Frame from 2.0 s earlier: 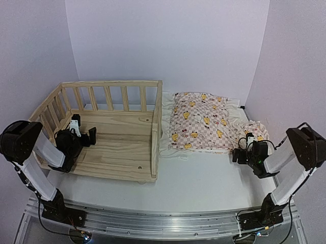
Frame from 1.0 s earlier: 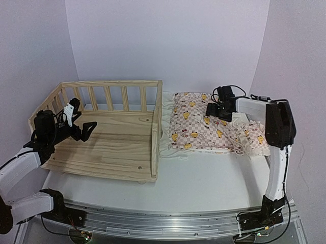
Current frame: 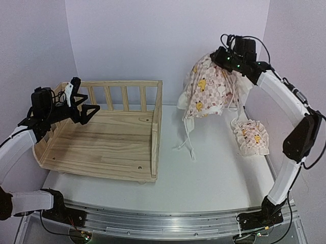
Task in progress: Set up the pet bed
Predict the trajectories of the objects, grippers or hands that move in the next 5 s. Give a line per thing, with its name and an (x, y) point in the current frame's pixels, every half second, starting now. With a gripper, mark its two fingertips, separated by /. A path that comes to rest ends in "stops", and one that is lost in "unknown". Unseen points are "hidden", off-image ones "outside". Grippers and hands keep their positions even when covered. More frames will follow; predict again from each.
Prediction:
pink checkered cushion with white ruffles and ties: (213, 88) (169, 64) (152, 62) (124, 66) (97, 128) (100, 129) (100, 129) (126, 140) (159, 125) (163, 122) (163, 122)
wooden slatted pet bed frame: (99, 131) (99, 131) (99, 131) (99, 131) (99, 131) (99, 131) (99, 131) (121, 136) (157, 123) (161, 120) (161, 120)
robot's left gripper: (87, 97)/(99, 107) (119, 79)/(128, 100) (128, 76)/(131, 85) (87, 44)/(87, 44) (66, 75)/(67, 75) (67, 76)/(67, 76) (70, 79)/(70, 79) (105, 83)/(105, 83) (135, 71)/(135, 71) (131, 67)/(137, 81) (114, 59)/(119, 69)
robot's right gripper: (212, 56)/(212, 56) (174, 20)/(175, 21) (152, 11)/(153, 12) (126, 30)/(127, 30) (68, 149)/(83, 132) (166, 68)/(184, 71) (150, 111)/(161, 112) (182, 110)/(186, 110) (219, 104)/(223, 104) (219, 94)/(241, 96) (194, 78)/(213, 74)

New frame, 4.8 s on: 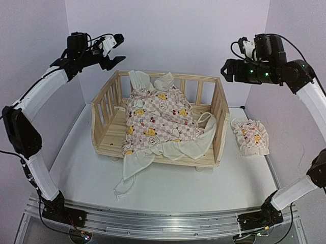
pink checkered cushion with white ruffles and ties: (163, 122) (163, 122) (163, 120) (162, 117) (159, 121) (155, 130) (150, 138) (148, 142) (150, 141) (160, 133) (160, 130)
robot's left gripper: (117, 44)/(125, 58) (125, 138)/(127, 154) (125, 146)/(128, 163) (127, 148)/(127, 148) (116, 60)/(116, 60) (115, 73)/(116, 73) (110, 129)/(104, 150) (128, 91)/(133, 102) (128, 105)/(134, 110) (142, 97)/(142, 97) (139, 82)/(140, 83)
robot's right gripper: (221, 72)/(241, 74) (186, 129)/(197, 119) (203, 144)/(210, 127) (206, 140)/(209, 134) (208, 69)/(208, 69) (197, 107)/(197, 107) (186, 154)/(198, 145) (179, 107)/(194, 106) (179, 118)/(181, 118) (195, 89)/(195, 89) (191, 96)/(196, 96)

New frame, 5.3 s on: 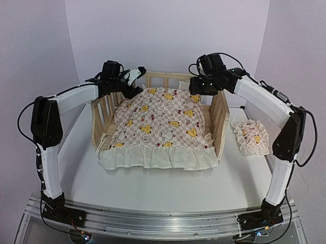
pink checkered cushion with white ruffles and ties: (161, 129) (161, 129) (164, 130) (175, 135) (181, 137) stops
wooden slatted pet bed frame: (161, 120) (161, 120) (164, 121) (174, 125) (180, 127) stops
robot's left gripper: (135, 80)/(142, 91) (89, 49)/(100, 58) (90, 111)/(98, 119) (103, 114)/(107, 125) (108, 118)/(112, 131) (100, 120)/(106, 131) (91, 118)/(101, 128) (90, 118)/(100, 128) (94, 120)/(103, 130) (97, 117)/(105, 127) (99, 117)/(107, 128)
robot's right gripper: (190, 89)/(202, 89) (155, 101)/(169, 99) (154, 133)/(167, 130) (149, 147)/(160, 141) (132, 168)/(138, 160) (126, 182)/(132, 175) (129, 189)/(134, 183) (129, 186)/(129, 185) (133, 158)/(133, 158) (142, 132)/(142, 132) (183, 141)/(192, 139)

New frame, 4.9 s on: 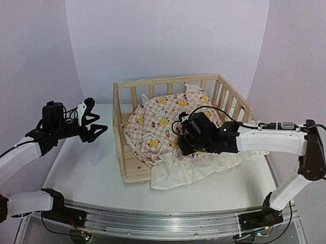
robot's left gripper: (99, 117)/(106, 127) (99, 116)/(107, 126) (99, 115)/(106, 126) (99, 115)/(106, 126) (99, 115)/(107, 126) (99, 114)/(107, 125) (103, 117)/(109, 126) (110, 122)/(112, 130) (113, 123)/(114, 132) (115, 126)/(115, 128) (107, 133)/(107, 133)
robot's right gripper: (179, 144)/(187, 141) (160, 129)/(168, 127) (146, 157)/(150, 156) (156, 163)/(161, 162) (161, 161)/(167, 160) (160, 162)/(161, 162) (141, 130)/(142, 130) (121, 133)/(122, 133) (116, 128)/(116, 127) (115, 130)/(115, 130) (132, 136)/(137, 131)

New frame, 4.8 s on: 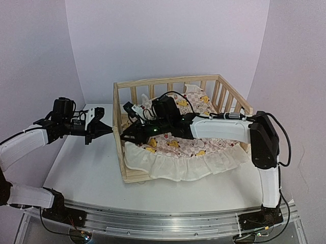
robot's left gripper: (112, 130)/(112, 130) (104, 142)/(104, 142) (108, 148)/(108, 148) (108, 144)/(108, 144) (109, 144)/(109, 144) (109, 143)/(109, 143) (108, 135)/(108, 135) (107, 133)/(107, 133) (106, 132)/(106, 132) (110, 149)/(110, 149) (113, 152)/(113, 152)
robot's right gripper: (122, 137)/(125, 133) (143, 138)/(150, 134) (145, 171)/(147, 169) (145, 156)/(151, 152) (143, 143)/(147, 142) (145, 149)/(145, 149) (142, 130)/(142, 130) (112, 93)/(112, 93) (95, 131)/(95, 131) (98, 157)/(98, 157) (100, 171)/(101, 170)

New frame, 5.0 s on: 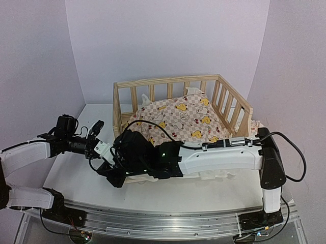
robot's left gripper: (113, 151)/(113, 151) (113, 156)/(113, 156) (109, 142)/(109, 142) (111, 152)/(111, 152) (114, 153)/(115, 153) (110, 154)/(110, 163) (120, 166)/(119, 174) (117, 164)/(117, 164) (109, 150)/(109, 150) (115, 151)/(115, 151) (115, 148)/(116, 155)
robot's right gripper: (100, 170)/(100, 170) (102, 172)/(108, 165) (112, 167)/(117, 164) (118, 167)/(124, 164) (120, 165)/(126, 162) (122, 166)/(129, 162) (122, 165)/(129, 161) (123, 164)/(129, 160) (116, 164)/(123, 160) (117, 155)/(127, 150) (105, 112)/(124, 106)

